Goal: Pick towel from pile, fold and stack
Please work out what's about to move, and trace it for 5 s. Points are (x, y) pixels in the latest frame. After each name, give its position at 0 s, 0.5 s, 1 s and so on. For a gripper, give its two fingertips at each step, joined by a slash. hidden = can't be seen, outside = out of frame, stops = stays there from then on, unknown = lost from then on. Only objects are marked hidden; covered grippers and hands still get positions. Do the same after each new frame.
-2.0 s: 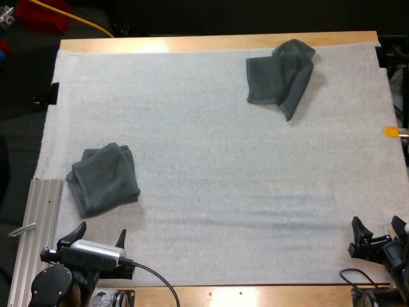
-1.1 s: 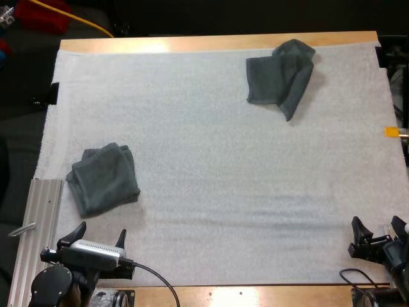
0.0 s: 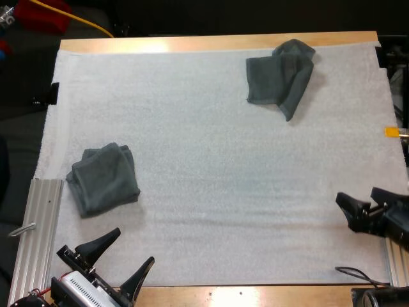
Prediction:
dark grey towel: (282, 77) (282, 77) (282, 77) (282, 77) (282, 77) (281, 77) (281, 77) (282, 78) (282, 80) (270, 92) (246, 115)
robot's right gripper: (341, 197)/(377, 183) (333, 146)/(368, 138) (319, 106)/(349, 107) (306, 86)/(332, 93) (292, 89)/(314, 100) (287, 94)/(308, 105) (283, 93)/(302, 103) (291, 104)/(294, 105) (299, 86)/(300, 86) (280, 56)/(281, 56) (250, 88)/(251, 87)

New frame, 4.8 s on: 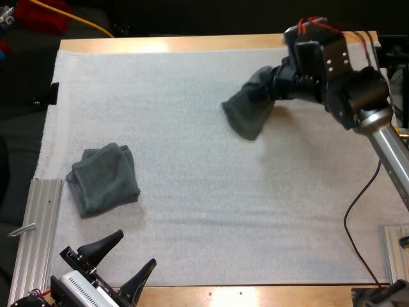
dark grey towel: (251, 104) (238, 130) (221, 157) (206, 174) stops
robot's left gripper: (124, 238)/(152, 263) (124, 238)/(152, 263) (125, 239)/(153, 264) (126, 241)/(153, 266) (129, 254)/(156, 275) (131, 249)/(157, 267) (133, 245)/(158, 262) stops
robot's right gripper: (265, 70)/(266, 69) (237, 111)/(238, 111) (211, 154)/(235, 119) (251, 171)/(277, 135) (278, 189)/(310, 156) (286, 205)/(320, 179) (267, 208)/(299, 189) (265, 198)/(293, 191) (261, 205)/(281, 205) (252, 199)/(271, 201) (245, 189)/(262, 194)

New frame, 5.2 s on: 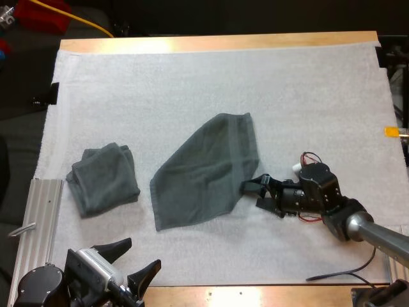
dark grey towel: (206, 174) (206, 174) (206, 174) (206, 173) (207, 173) (223, 178) (227, 183) (222, 186) (217, 188) stops
robot's left gripper: (133, 245)/(158, 262) (133, 245)/(158, 262) (133, 246)/(158, 262) (135, 253)/(159, 269) stops
robot's right gripper: (243, 187)/(260, 192) (237, 179)/(254, 186) (239, 181)/(253, 187) (235, 170)/(246, 175) (238, 168)/(240, 169) (262, 177)/(263, 177) (258, 179)/(259, 179) (228, 195)/(229, 194) (204, 224)/(224, 209) (213, 219)/(232, 196) (236, 221)/(257, 199)

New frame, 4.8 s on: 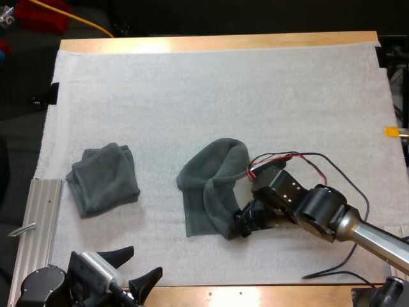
robot's right gripper: (232, 219)/(253, 196) (236, 220)/(258, 197) (230, 222)/(253, 211) (216, 217)/(238, 215) (214, 211)/(235, 213) (219, 206)/(229, 207) (225, 205)/(225, 205) (238, 207)/(239, 207) (221, 209)/(238, 208) (209, 212)/(227, 214) (209, 207)/(225, 210)

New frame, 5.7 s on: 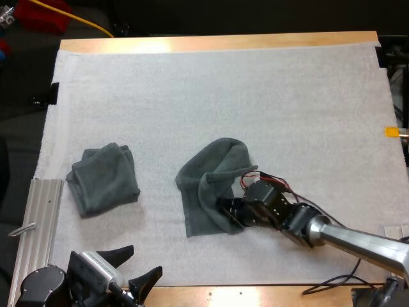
dark grey towel: (213, 186) (219, 188) (226, 190) (228, 191) (228, 191) (228, 191) (227, 189) (227, 187) (228, 184) (235, 180) (239, 194)
robot's left gripper: (135, 253)/(159, 268) (145, 248)/(167, 261) (161, 232)/(181, 235) (195, 238)/(216, 242) (202, 238)/(226, 239) (205, 241)/(229, 240) (213, 241)/(229, 240) (216, 239)/(216, 239) (210, 217)/(210, 217) (210, 185)/(210, 185) (199, 187)/(200, 187)
robot's right gripper: (224, 202)/(227, 202) (268, 200)/(269, 200) (286, 203)/(287, 203) (287, 203)/(288, 202) (287, 203)/(288, 202) (287, 203)/(288, 202) (287, 203)/(288, 202) (287, 203)/(288, 202) (288, 191)/(289, 191) (291, 172)/(292, 171) (292, 171)/(293, 171)

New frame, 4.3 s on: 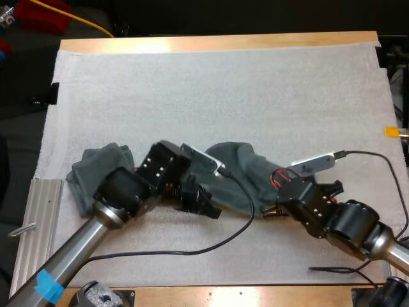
dark grey towel: (233, 178) (240, 183) (237, 212) (246, 223) (225, 212) (222, 194) (223, 178) (225, 171) (225, 167) stops
robot's left gripper: (215, 193)/(215, 193) (205, 183)/(205, 183) (196, 202)/(196, 203) (194, 214)/(194, 214) (192, 191)/(193, 191) (188, 153)/(188, 153) (186, 135)/(186, 136) (188, 128)/(188, 128) (190, 121)/(190, 121) (161, 105)/(189, 110) (157, 103)/(186, 108)
robot's right gripper: (288, 179)/(289, 178) (298, 171)/(299, 170) (292, 190)/(293, 189) (300, 207)/(301, 206) (289, 178)/(290, 178) (281, 151)/(281, 151) (286, 138)/(287, 137) (282, 126)/(283, 126) (275, 125)/(276, 124) (260, 109)/(275, 109) (248, 104)/(280, 92)

